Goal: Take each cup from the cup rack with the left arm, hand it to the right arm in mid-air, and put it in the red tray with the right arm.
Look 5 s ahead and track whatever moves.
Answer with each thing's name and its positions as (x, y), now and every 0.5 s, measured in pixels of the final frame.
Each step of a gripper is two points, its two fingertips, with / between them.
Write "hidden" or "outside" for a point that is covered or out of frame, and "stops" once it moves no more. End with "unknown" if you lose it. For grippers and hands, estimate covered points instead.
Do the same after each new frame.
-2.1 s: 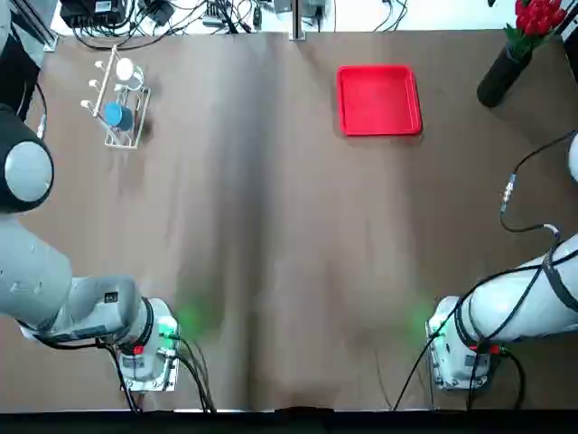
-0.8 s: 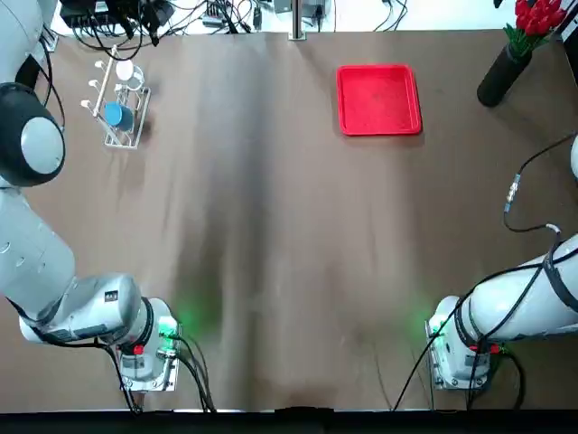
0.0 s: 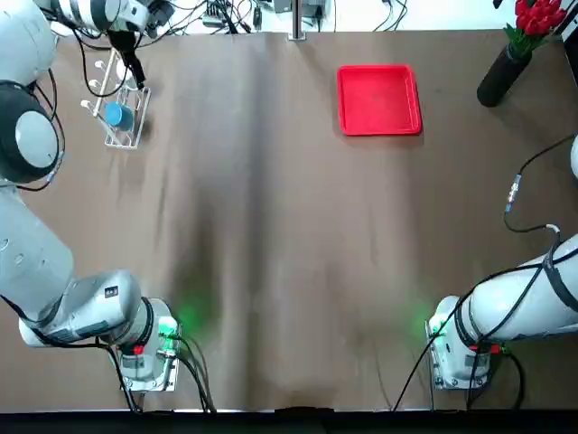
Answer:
blue cup: (118, 116) (118, 116) (118, 116) (118, 116) (118, 116) (117, 113) (114, 100) (112, 83) (129, 67) (174, 63) (220, 63)
left gripper: (141, 89)/(143, 76) (133, 110)/(135, 95) (128, 121)/(131, 104) (123, 129)/(126, 109) (121, 133)/(123, 112) (120, 129)/(121, 110) (116, 114)/(117, 96) (114, 96)/(115, 79) (133, 78)/(135, 63) (177, 69)/(178, 54) (225, 65)/(223, 51)
right gripper: (496, 8)/(527, 6) (495, 8)/(527, 6) (496, 8)/(527, 6) (494, 9)/(526, 7) (494, 8)/(526, 6) (495, 6)/(526, 5) (494, 6)/(525, 5) (490, 7)/(522, 6) (480, 16)/(511, 16) (470, 23)/(500, 24) (464, 25)/(493, 28)

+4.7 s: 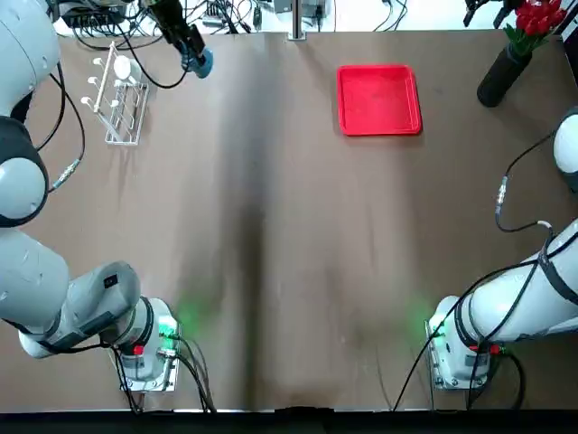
blue cup: (198, 61) (241, 64) (289, 61) (310, 51) (332, 41) (349, 32) (350, 29) (352, 30) (362, 39) (383, 51) (392, 62)
left gripper: (201, 65)/(201, 51) (246, 64)/(243, 50) (294, 60)/(290, 48) (316, 47)/(312, 40) (338, 35)/(333, 32) (356, 24)/(351, 25) (357, 21)/(351, 24) (357, 20)/(350, 26) (343, 17)/(328, 35) (315, 27)/(294, 47) (255, 47)/(234, 51)
right gripper: (466, 26)/(496, 28) (460, 23)/(488, 28) (424, 5)/(440, 28) (404, 11)/(415, 27) (383, 17)/(391, 27) (366, 21)/(371, 25) (363, 17)/(367, 24) (361, 13)/(364, 20) (367, 21)/(370, 26) (384, 32)/(389, 37) (392, 48)/(396, 51)

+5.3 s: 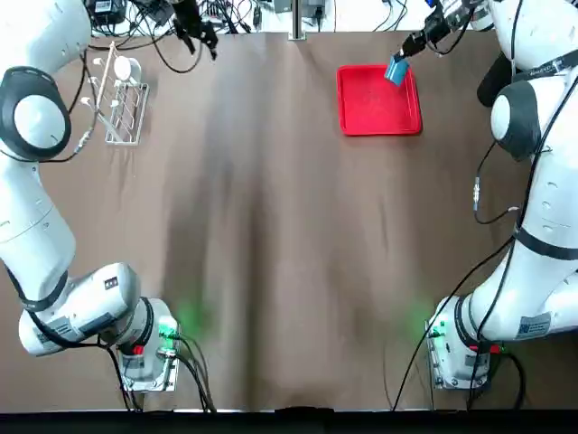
blue cup: (397, 70) (402, 72) (406, 74) (400, 76) (397, 80) (398, 90) stops
white cup: (128, 70) (128, 70) (128, 70) (128, 70) (128, 70) (128, 70) (128, 70) (129, 70) (130, 71) (129, 62) (125, 41)
left gripper: (214, 61)/(193, 53) (173, 65)/(165, 55) (136, 68)/(139, 56) (126, 68)/(129, 57) (129, 72)/(131, 60) (131, 78)/(133, 63) (130, 84)/(131, 66) (129, 84)/(131, 67) (128, 82)/(131, 66) (128, 72)/(130, 57) (126, 50)/(128, 36)
right gripper: (396, 58)/(400, 61) (399, 62)/(403, 64) (402, 66)/(406, 68) (398, 70)/(402, 74) (396, 77)/(400, 79) (396, 85)/(401, 89) (399, 81)/(404, 93) (415, 68)/(419, 71) (434, 52)/(437, 40) (445, 29)/(448, 21) (458, 19)/(473, 17)

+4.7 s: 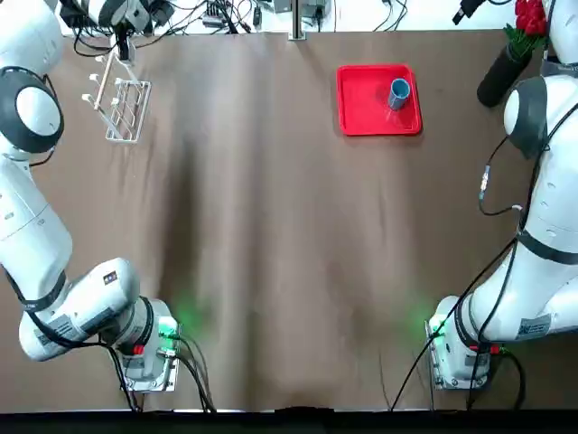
white cup: (123, 50) (129, 35) (150, 42) (163, 49) (186, 57) (214, 64) (242, 70) (271, 76) (290, 73) (307, 69) (319, 61)
left gripper: (125, 61)/(126, 45) (129, 43)/(131, 29) (150, 47)/(152, 34) (163, 52)/(165, 39) (187, 57)/(186, 45) (215, 60)/(210, 56) (243, 62)/(234, 69) (271, 63)/(258, 81) (290, 59)/(277, 82) (307, 52)/(294, 80) (320, 45)/(306, 75)
right gripper: (454, 24)/(463, 18) (462, 15)/(481, 16) (473, 14)/(499, 20) (475, 15)/(504, 21) (461, 15)/(491, 19) (445, 13)/(474, 17) (430, 10)/(458, 16) (416, 7)/(442, 15) (386, 12)/(408, 27) (359, 19)/(377, 42) (350, 19)/(363, 48)

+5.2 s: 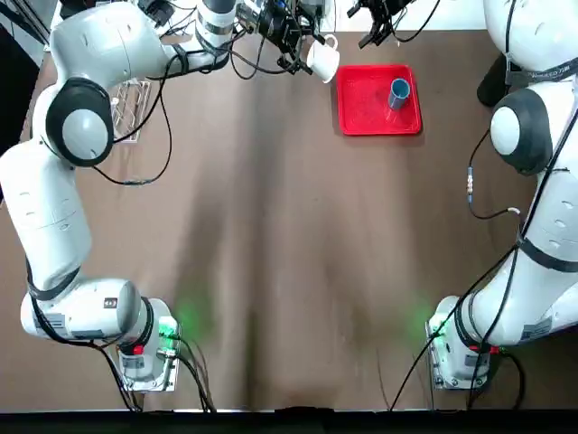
white cup: (323, 59) (325, 53) (327, 50) (328, 47) (328, 42) (330, 40) (332, 41) (342, 48) (354, 56) (365, 65) (369, 82)
left gripper: (324, 42)/(311, 73) (326, 36)/(314, 67) (328, 32)/(316, 63) (329, 29)/(317, 62) (329, 24)/(316, 57) (330, 23)/(319, 55) (329, 16)/(316, 57) outside outside outside outside
right gripper: (349, 16)/(360, 47) (343, 11)/(351, 43) (340, 5)/(341, 31) (335, 7)/(341, 33) (333, 13)/(340, 34) (337, 15)/(341, 37) (338, 18)/(340, 29) (346, 27)/(349, 36) (356, 38)/(360, 45) (365, 48)/(370, 54) (368, 67)/(373, 72)

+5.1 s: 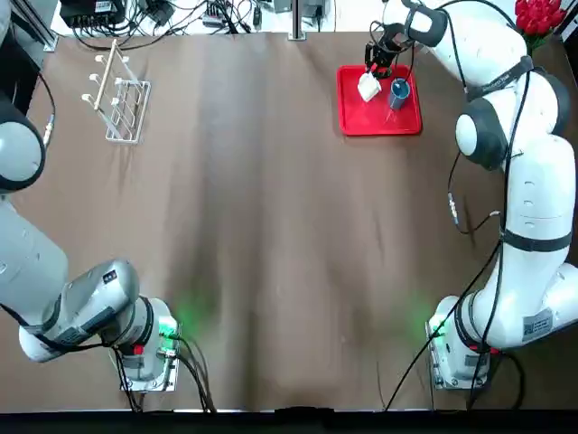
right gripper: (368, 72)/(374, 77) (374, 73)/(380, 79) (371, 75)/(379, 82) (365, 72)/(381, 84) (372, 67)/(396, 76) (418, 49)/(443, 57) (472, 19)/(503, 17) (476, 5)/(509, 2) (474, 3)/(507, 0) outside (471, 4)/(503, 0)

